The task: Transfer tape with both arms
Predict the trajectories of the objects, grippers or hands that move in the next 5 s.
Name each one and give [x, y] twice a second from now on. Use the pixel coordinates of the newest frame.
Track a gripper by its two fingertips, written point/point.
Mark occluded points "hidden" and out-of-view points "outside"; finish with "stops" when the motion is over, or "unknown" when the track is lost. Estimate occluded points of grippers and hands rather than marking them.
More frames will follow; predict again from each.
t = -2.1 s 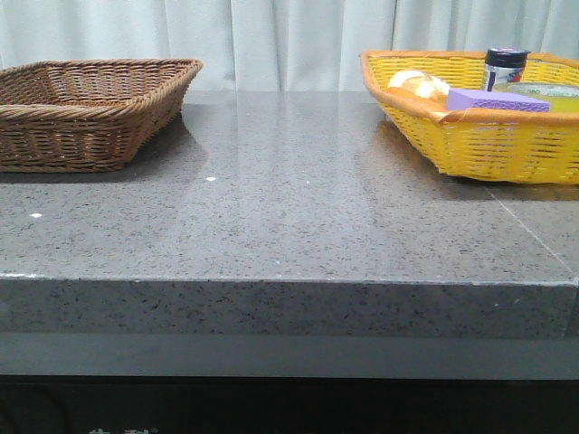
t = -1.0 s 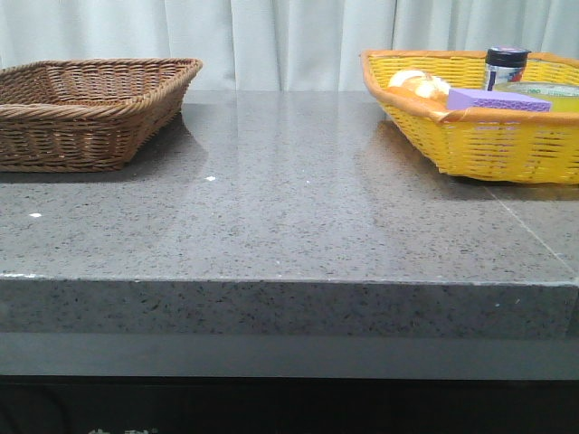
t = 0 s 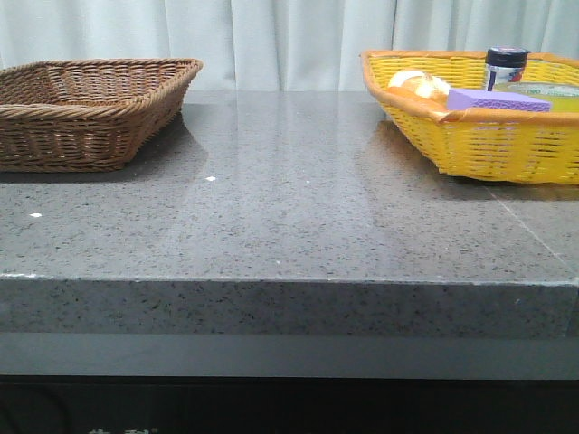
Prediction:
yellow tape roll: [548, 110] [548, 110] [548, 110] [548, 110] [548, 110] [548, 110] [546, 103] [521, 50] [448, 25] [325, 77] [257, 123]
robot's left gripper: outside outside outside outside outside outside outside outside outside [61, 6]/[119, 8] [61, 6]/[119, 9]
robot's right gripper: outside outside outside outside outside [570, 83]/outside [573, 112]/outside outside outside [304, 37]/[323, 36] [289, 133]/[306, 129]

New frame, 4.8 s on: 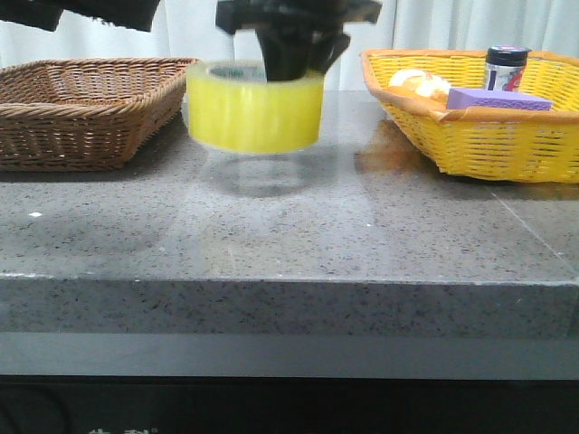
yellow tape roll: [255, 107] [260, 145] [261, 154] [261, 154] [261, 154] [261, 154] [261, 154] [261, 154] [259, 154] [252, 91] [197, 34]
robot's left gripper: [61, 6]/[119, 9] [61, 7]/[119, 10] [61, 7]/[119, 10] [60, 10]/[117, 14] [57, 7]/[114, 10] outside [242, 81]/[284, 96] [271, 151]/[312, 166] [284, 159]/[301, 165] [290, 101]/[306, 105] [229, 19]/[245, 20]
robot's right gripper: [286, 105]/[303, 102] [278, 133]/[314, 124] outside outside outside stops

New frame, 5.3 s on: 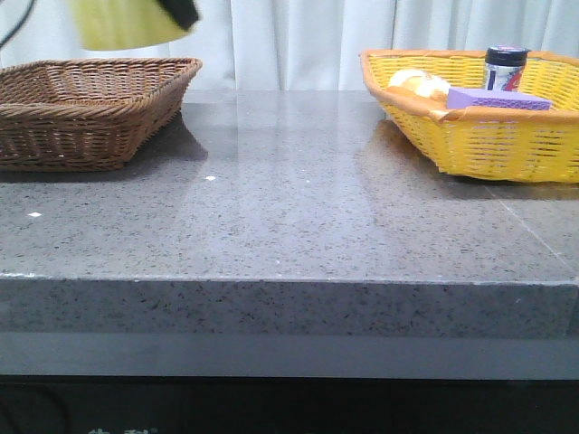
yellow tape roll: [129, 15] [102, 46] [75, 77] [52, 102] stops
robot's left gripper: [150, 16]/[166, 17] [59, 57]/[74, 58] [70, 98]/[99, 98] [60, 64]/[98, 65] outside outside outside stops

